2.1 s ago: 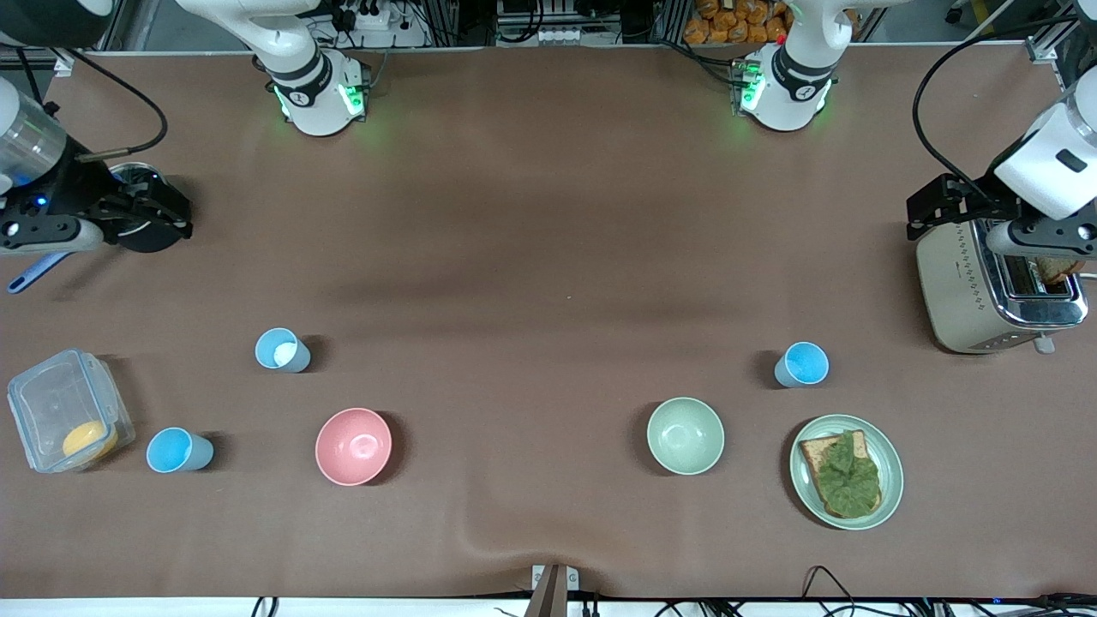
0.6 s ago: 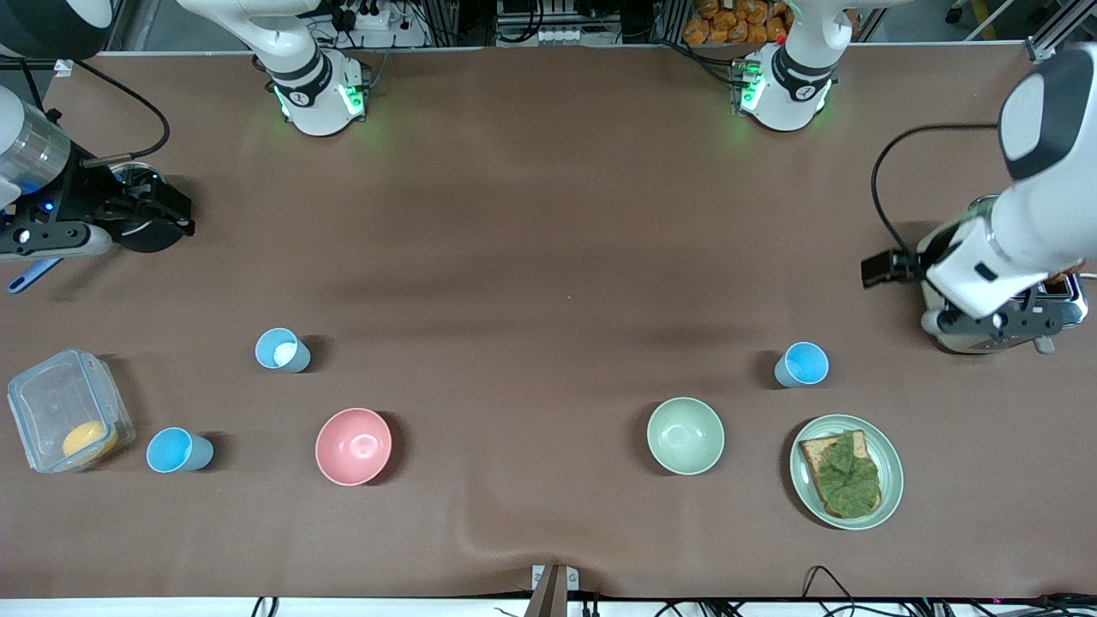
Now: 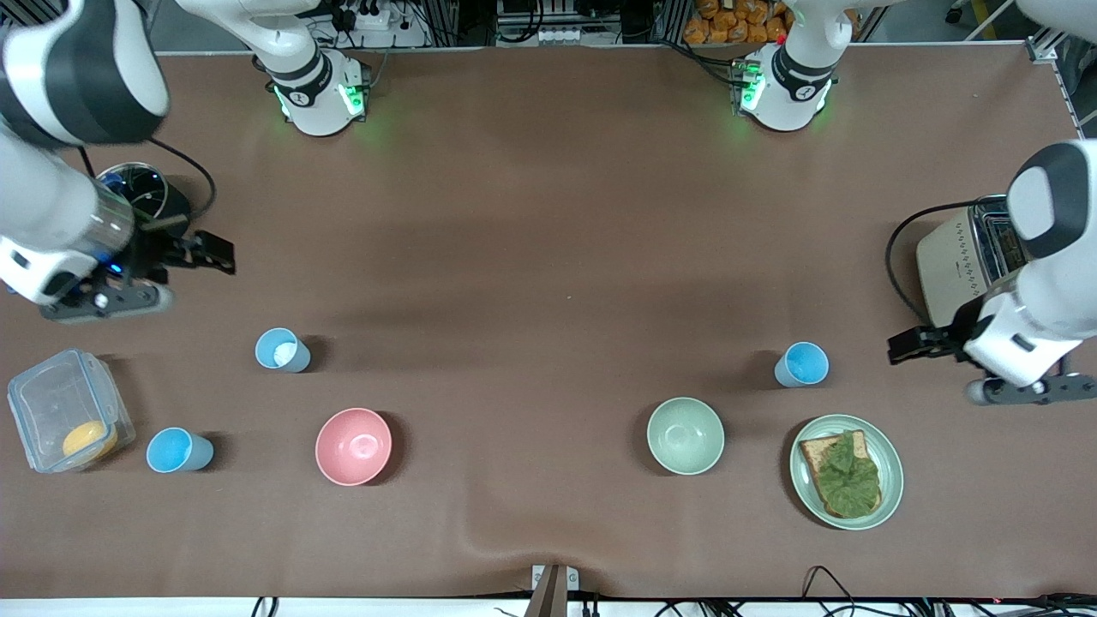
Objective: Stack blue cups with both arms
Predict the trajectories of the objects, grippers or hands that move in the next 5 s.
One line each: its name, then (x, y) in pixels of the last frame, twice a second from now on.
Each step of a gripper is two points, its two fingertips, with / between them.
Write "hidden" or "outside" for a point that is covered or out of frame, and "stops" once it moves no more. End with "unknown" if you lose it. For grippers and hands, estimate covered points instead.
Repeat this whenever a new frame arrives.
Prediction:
pale blue cup with white inside: (283, 351) (283, 351) (283, 351) (283, 351) (282, 352) (279, 353) hidden hidden hidden (542, 290) (544, 291)
robot's left gripper: (892, 359)/(953, 356) (845, 372)/(902, 372) (826, 377)/(879, 377) (806, 381)/(856, 382) (798, 376)/(845, 376) (810, 376)/(858, 376) (804, 360)/(850, 360) (805, 359)/(834, 359) (818, 361)/(820, 360) (823, 370)/(824, 370) (820, 381)/(822, 380)
robot's right gripper: (169, 277)/(231, 268) (221, 326)/(277, 317) (255, 347)/(306, 341) (282, 343)/(328, 339) (298, 345)/(313, 345) (294, 344)/(296, 344) (386, 309)/(387, 309) (510, 282)/(512, 282) (547, 289)/(548, 290) (554, 295)/(556, 296) (546, 294)/(561, 301)

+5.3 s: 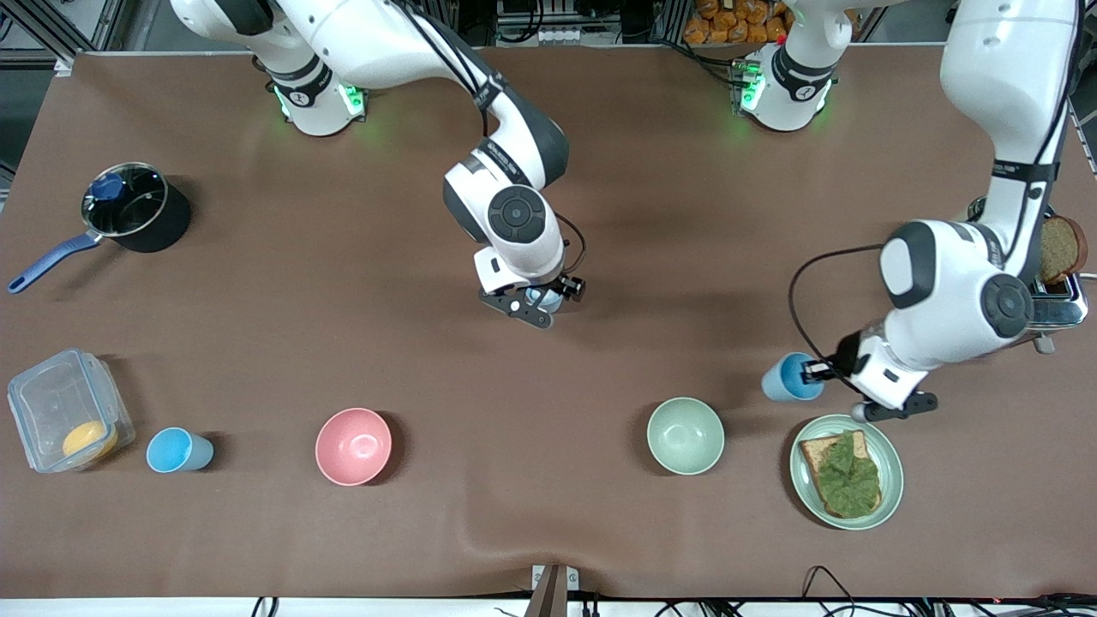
blue cup: (792, 377) (712, 350) (617, 309) (546, 278) stops
robot's left gripper: (805, 380)/(807, 380) (725, 351)/(727, 351) (608, 296)/(610, 295) (563, 268)/(564, 268) (559, 267)/(561, 267) (546, 277)/(561, 273) (573, 324)/(623, 307) (716, 344)/(774, 328) (849, 330)/(912, 323) (876, 248)/(947, 242) (919, 168)/(996, 170)
robot's right gripper: (533, 280)/(565, 294) (442, 287)/(493, 302) (274, 319)/(332, 324) (203, 312)/(264, 308) (153, 277)/(215, 267) (93, 240)/(165, 230) (100, 242)/(170, 232) (108, 240)/(176, 229) stops

